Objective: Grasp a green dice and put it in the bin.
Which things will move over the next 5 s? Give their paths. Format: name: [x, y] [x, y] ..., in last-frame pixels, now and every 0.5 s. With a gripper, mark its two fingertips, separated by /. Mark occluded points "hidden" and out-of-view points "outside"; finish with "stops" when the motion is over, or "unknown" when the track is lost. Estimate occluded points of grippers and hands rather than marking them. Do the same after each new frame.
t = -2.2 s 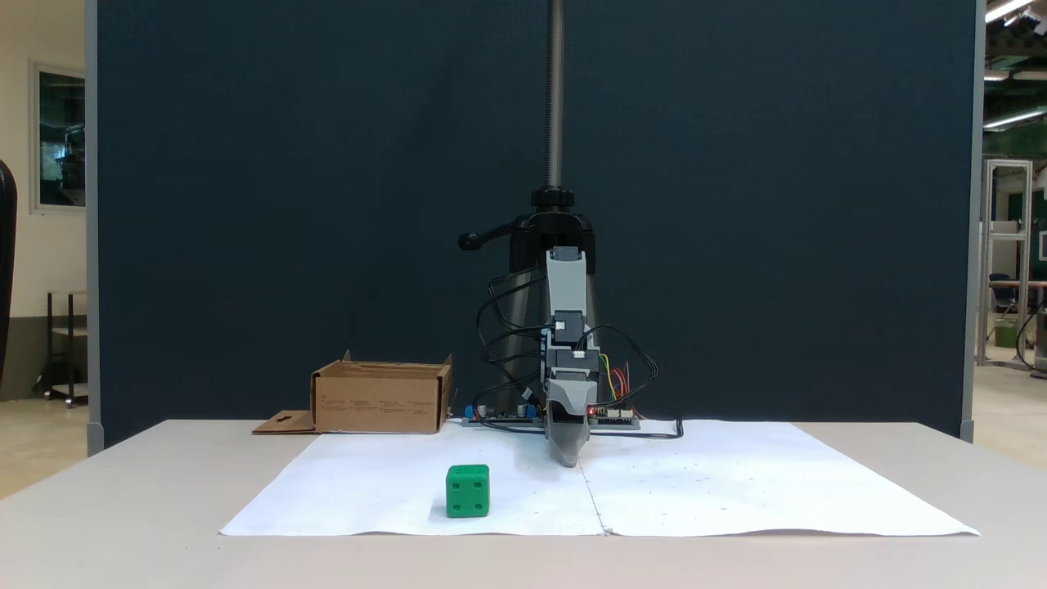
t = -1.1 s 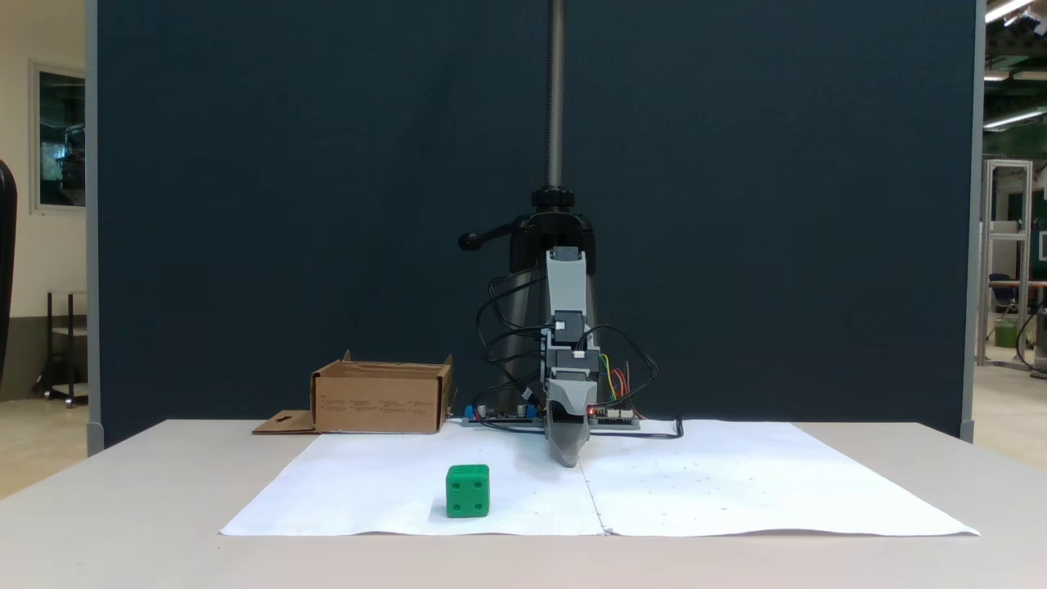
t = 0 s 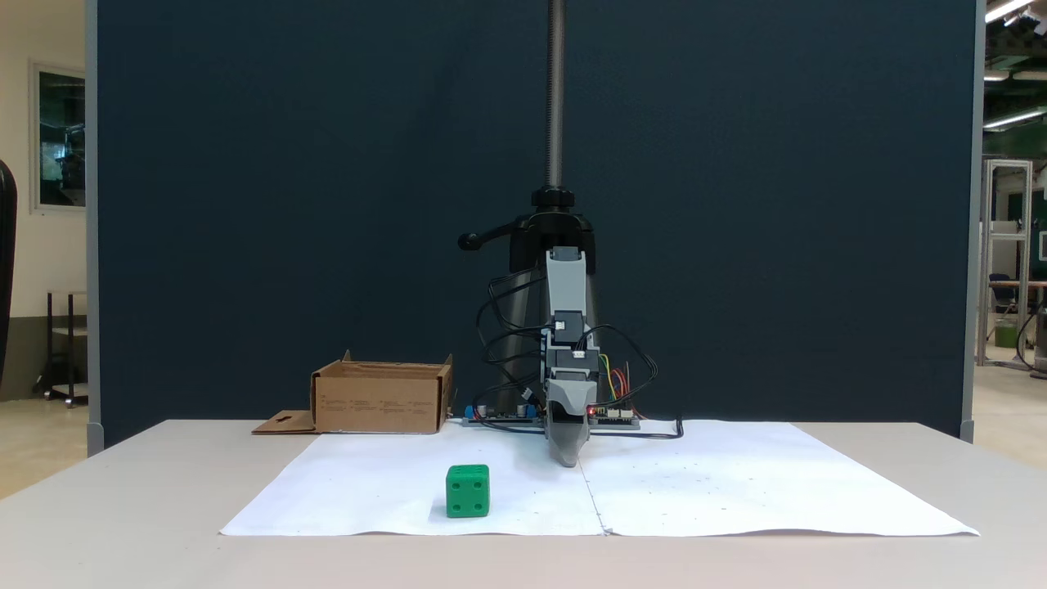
green dice: [468, 491] [468, 491] [468, 491] [468, 491] [468, 491] [468, 491] [468, 491] [468, 491] [468, 491] [467, 485] [424, 441]
gripper: [579, 419]/[575, 455] [492, 411]/[510, 433] [454, 409]/[478, 418] [482, 431]/[489, 437] [476, 449]/[482, 451] [467, 473]/[472, 472] [459, 494]/[464, 489] [457, 516]/[462, 505] [456, 522]/[462, 511] [457, 522]/[461, 515] [439, 511]/[444, 507]

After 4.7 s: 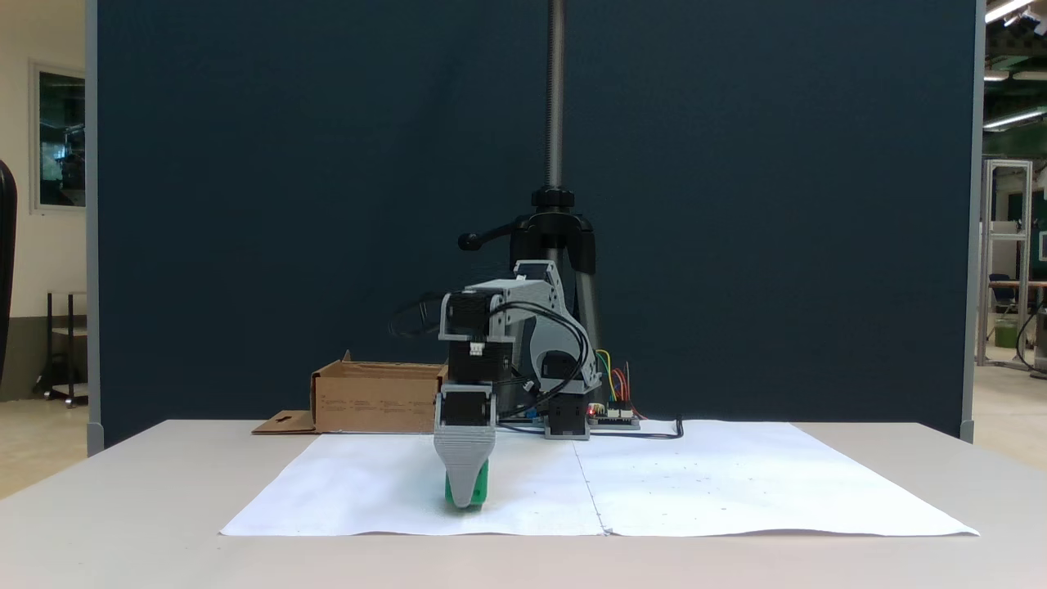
green dice: [466, 481] [396, 414] [388, 390] [381, 366] hidden hidden hidden hidden hidden hidden hidden
gripper: [454, 514]/[457, 510] [364, 437]/[377, 441] [294, 340]/[317, 349] [327, 341]/[348, 349] [353, 379]/[374, 384] [335, 362]/[370, 372] [333, 269]/[362, 293] [372, 261]/[397, 298] [552, 360]/[555, 392] [589, 387]/[586, 425] [586, 384]/[584, 430]

